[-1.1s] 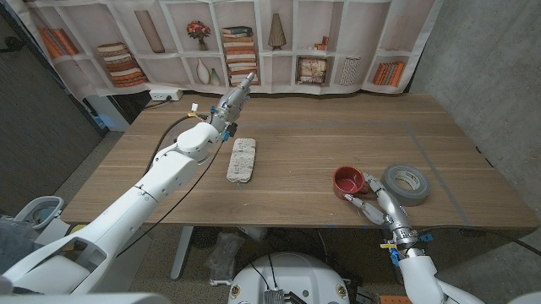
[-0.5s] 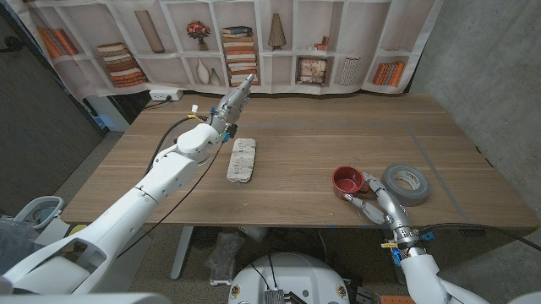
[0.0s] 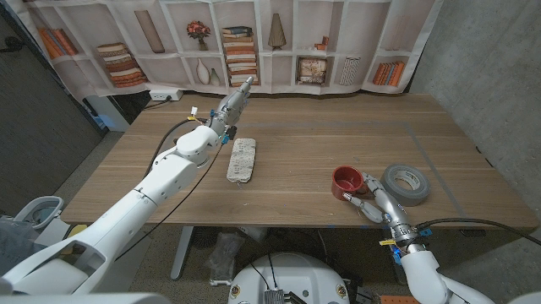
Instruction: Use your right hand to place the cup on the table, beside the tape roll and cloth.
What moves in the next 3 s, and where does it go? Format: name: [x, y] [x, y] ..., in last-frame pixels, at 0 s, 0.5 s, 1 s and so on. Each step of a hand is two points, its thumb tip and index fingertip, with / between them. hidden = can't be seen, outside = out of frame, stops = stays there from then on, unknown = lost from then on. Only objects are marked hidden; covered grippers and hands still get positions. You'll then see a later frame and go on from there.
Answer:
right robot hand: [344, 195]/[363, 174] [343, 195]/[362, 173] [343, 196]/[360, 171] [343, 194]/[359, 168] [343, 188]/[359, 162] [344, 182]/[358, 157] [344, 176]/[358, 151]

